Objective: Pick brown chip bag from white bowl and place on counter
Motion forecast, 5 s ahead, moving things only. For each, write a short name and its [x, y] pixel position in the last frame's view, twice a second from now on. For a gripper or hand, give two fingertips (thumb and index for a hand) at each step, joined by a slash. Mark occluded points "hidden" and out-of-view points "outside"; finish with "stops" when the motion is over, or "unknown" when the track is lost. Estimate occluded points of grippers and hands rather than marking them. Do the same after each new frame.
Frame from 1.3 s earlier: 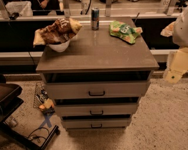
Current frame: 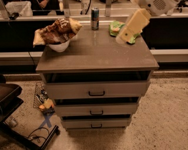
brown chip bag: [57, 33] [57, 33] [57, 33] [57, 33] [57, 33] [57, 33] [57, 33] [57, 33] [57, 33] [56, 34] [55, 36]
robot gripper: [119, 42]/[121, 34] [109, 33]/[111, 26] [99, 24]/[101, 17] [83, 26]/[85, 19] [66, 29]/[68, 21] [55, 31]/[56, 23] [52, 33]/[55, 23] [50, 35]/[54, 24] [49, 39]/[53, 26] [48, 39]/[52, 28] [46, 35]/[49, 29]
human hand: [40, 5]/[41, 8] [41, 5]/[42, 8] [42, 6]/[43, 8] outside outside outside outside outside [37, 2]/[39, 4] [38, 5]/[40, 7] [38, 5]/[40, 8]

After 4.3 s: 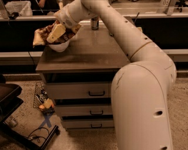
brown chip bag: [56, 33] [55, 36] [54, 35] [52, 33] [51, 31] [57, 19] [63, 8] [74, 1] [89, 6] [98, 13] [98, 28]
robot gripper: [49, 41]/[53, 28] [47, 37]/[50, 28] [46, 33]/[48, 29] [46, 30]/[47, 28] [45, 26]/[46, 24] [52, 16]/[53, 15] [59, 7]/[60, 6] [70, 0]/[71, 0] [84, 0]/[85, 0] [93, 3]/[94, 2] [91, 9]/[93, 4]

